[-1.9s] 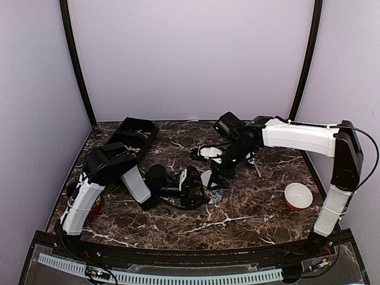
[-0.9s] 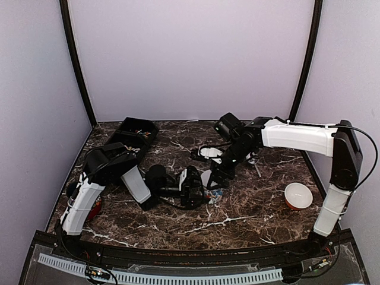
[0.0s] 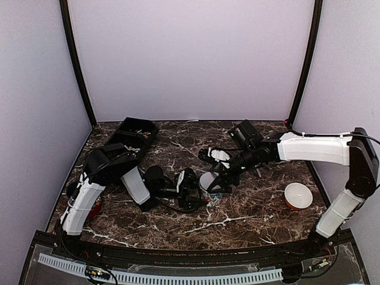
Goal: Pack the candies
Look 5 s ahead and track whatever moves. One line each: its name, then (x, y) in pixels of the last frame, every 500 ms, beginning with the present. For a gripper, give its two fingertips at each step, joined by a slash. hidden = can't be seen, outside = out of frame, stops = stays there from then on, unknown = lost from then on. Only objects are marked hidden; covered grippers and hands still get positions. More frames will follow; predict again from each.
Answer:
clear candy jar: (211, 193) (209, 192) (208, 190) (208, 188) (206, 187) (204, 185) (202, 184) (201, 183) (201, 182) (201, 183) (203, 186)
round silver lid: (211, 181) (210, 180) (209, 177) (208, 175) (207, 173) (205, 172) (204, 171) (203, 170) (203, 170) (203, 171) (205, 174)
robot's left gripper: (208, 186)/(206, 202) (207, 186)/(206, 202) (203, 182)/(205, 198) (202, 181)/(205, 196) (200, 180)/(205, 195) (197, 179)/(205, 192) (194, 178)/(205, 191) stops
robot's right gripper: (209, 190)/(211, 173) (208, 190)/(210, 173) (205, 185)/(211, 169) (204, 182)/(212, 167) (201, 181)/(211, 167) (199, 177)/(212, 165) (197, 174)/(213, 165) (195, 172)/(214, 164) (194, 172)/(213, 164) (194, 172)/(214, 164) (200, 169)/(218, 159)

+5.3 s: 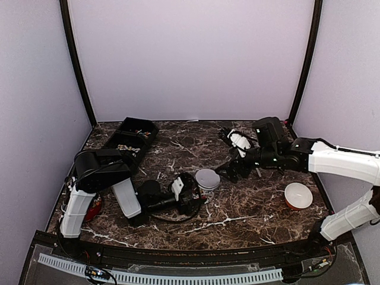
clear candy jar: (206, 189) (212, 204) (212, 211) (212, 215) (212, 215) (212, 215) (211, 214) (208, 210) (204, 200) (200, 189) (196, 179)
round silver lid: (208, 178) (213, 193) (213, 199) (213, 203) (213, 203) (213, 203) (212, 203) (209, 198) (205, 188) (202, 176) (199, 167)
robot's left gripper: (197, 184)/(206, 199) (207, 201)/(207, 218) (209, 208)/(204, 225) (210, 208)/(204, 225) (210, 209)/(203, 225) (211, 209)/(203, 225) (209, 206)/(203, 222) (205, 203)/(202, 220) (200, 193)/(201, 211) (195, 180)/(202, 197) (189, 174)/(200, 188)
robot's right gripper: (215, 172)/(229, 154) (226, 192)/(224, 165) (223, 209)/(215, 183) (221, 215)/(210, 190) (219, 216)/(207, 192) (219, 216)/(207, 194) (217, 215)/(206, 194) (212, 213)/(207, 192) (204, 202)/(205, 182) (198, 187)/(205, 169) (190, 176)/(205, 162)

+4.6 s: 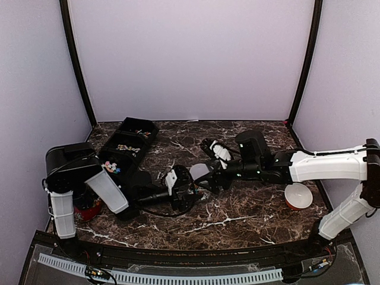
clear candy jar: (199, 185) (195, 177) (195, 176) (196, 174) (198, 177) (199, 190) (199, 201) (199, 207) (199, 212) stops
round silver lid: (201, 173) (198, 165) (198, 163) (198, 161) (199, 164) (199, 176) (200, 187) (200, 193) (200, 198) stops
robot's left gripper: (193, 178)/(201, 194) (188, 172)/(199, 186) (187, 170)/(199, 185) (189, 167)/(200, 182) (187, 165)/(198, 180) (191, 170)/(197, 187) (198, 196)/(193, 214) (198, 204)/(190, 221) stops
robot's right gripper: (195, 183)/(206, 167) (188, 174)/(205, 160) (187, 173)/(205, 159) (190, 172)/(206, 156) (197, 179)/(210, 160) (217, 200)/(218, 172) (218, 194)/(211, 163) (209, 211)/(196, 184) (208, 214)/(193, 188) (206, 216)/(191, 193) (206, 216)/(192, 194)

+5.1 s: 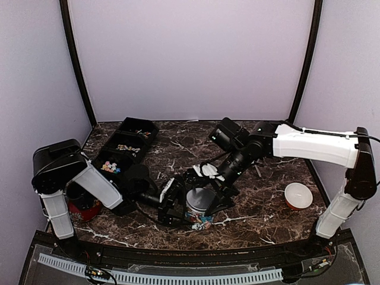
clear candy jar: (201, 213) (200, 207) (201, 205) (200, 207) (200, 208) (200, 206) (198, 196) (195, 186) (194, 182) (193, 180) (191, 178)
round silver lid: (201, 199) (202, 194) (203, 192) (202, 195) (202, 195) (202, 193) (200, 183) (198, 173) (196, 169) (194, 167) (192, 164)
robot's left gripper: (199, 203)/(193, 221) (197, 198)/(195, 216) (197, 195)/(195, 214) (197, 199)/(193, 217) (197, 200)/(193, 218) (196, 196)/(195, 214) (192, 188)/(196, 205) (187, 179)/(196, 195) (183, 174)/(194, 189) (184, 174)/(194, 189) (178, 167)/(190, 181)
robot's right gripper: (205, 216)/(193, 194) (203, 213)/(194, 189) (206, 208)/(197, 184) (209, 210)/(199, 186) (208, 210)/(199, 188) (205, 206)/(199, 186) (200, 197)/(202, 178) (192, 185)/(202, 169) (190, 181)/(203, 165) (192, 184)/(205, 168) (196, 209)/(203, 189)

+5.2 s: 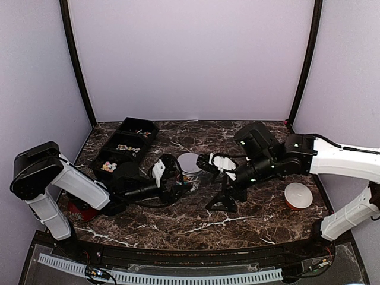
clear candy jar: (189, 176) (198, 206) (199, 213) (199, 216) (199, 216) (198, 211) (196, 195) (193, 186) (192, 183) (193, 185) (197, 200)
round silver lid: (190, 163) (199, 192) (200, 199) (200, 203) (200, 203) (200, 198) (197, 181) (194, 173) (193, 169) (193, 172) (198, 187)
robot's left gripper: (181, 171)/(191, 186) (195, 196)/(192, 215) (199, 204)/(189, 223) (199, 207)/(188, 225) (199, 207)/(189, 225) (196, 201)/(192, 220) (189, 185)/(194, 203) (184, 178)/(194, 194) (182, 176)/(193, 190) (185, 176)/(194, 193) (198, 199)/(194, 220)
robot's right gripper: (207, 208)/(211, 183) (216, 202)/(209, 171) (211, 215)/(196, 187) (209, 219)/(192, 192) (207, 219)/(192, 194) (203, 214)/(195, 190) (194, 195)/(199, 174) (187, 183)/(200, 166) (186, 181)/(202, 164) (205, 195)/(212, 171) (216, 204)/(207, 172)

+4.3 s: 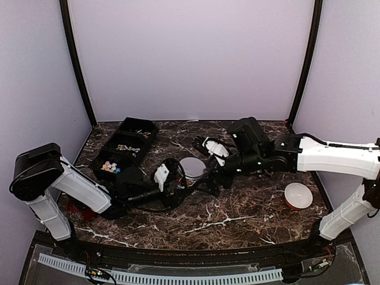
clear candy jar: (191, 180) (195, 195) (199, 210) (202, 219) (203, 220) (203, 220) (202, 219) (201, 209) (199, 198) stops
round silver lid: (192, 167) (196, 182) (200, 196) (203, 206) (204, 207) (204, 207) (203, 206) (202, 195) (201, 184) (198, 182) (198, 182)
robot's left gripper: (182, 175)/(192, 190) (194, 192)/(194, 212) (201, 209)/(191, 228) (202, 211)/(191, 229) (203, 212)/(191, 229) (203, 211)/(191, 229) (202, 207)/(194, 226) (197, 198)/(197, 217) (193, 188)/(197, 206) stops
robot's right gripper: (194, 187)/(206, 167) (216, 202)/(212, 171) (218, 215)/(201, 185) (215, 223)/(195, 195) (213, 224)/(193, 197) (213, 224)/(194, 199) (208, 220)/(195, 196) (198, 210)/(195, 186) (191, 197)/(194, 174) (199, 190)/(205, 165) (199, 195)/(203, 171)

